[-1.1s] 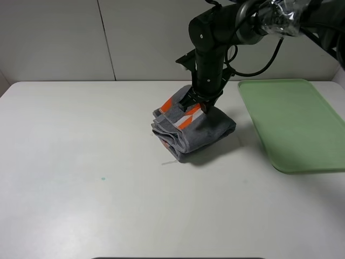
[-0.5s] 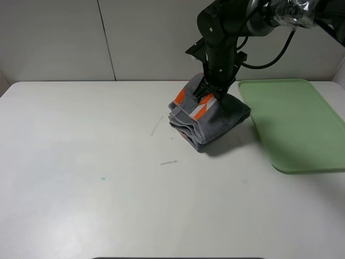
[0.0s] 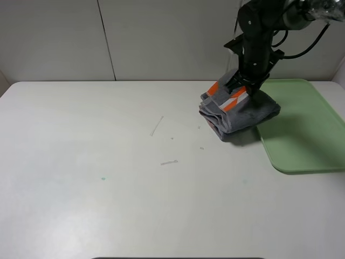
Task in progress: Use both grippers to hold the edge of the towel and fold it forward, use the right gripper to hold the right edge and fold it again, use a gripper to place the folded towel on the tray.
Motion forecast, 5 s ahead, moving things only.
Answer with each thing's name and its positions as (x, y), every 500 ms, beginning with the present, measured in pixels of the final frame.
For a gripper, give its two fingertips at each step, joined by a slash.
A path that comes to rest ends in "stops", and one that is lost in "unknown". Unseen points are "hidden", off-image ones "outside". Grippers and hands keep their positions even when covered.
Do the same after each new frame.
gray towel with orange and white stripes: (238, 106) (269, 100) (288, 100) (288, 100) (288, 107) stops
black robot gripper: (249, 95)/(252, 95) (282, 92)/(286, 92) (305, 95)/(308, 94) (304, 95)/(307, 94) (291, 98)/(328, 93) (295, 99)/(334, 95) (300, 101)/(341, 97) (311, 118)/(344, 115) (329, 158)/(344, 158) outside outside

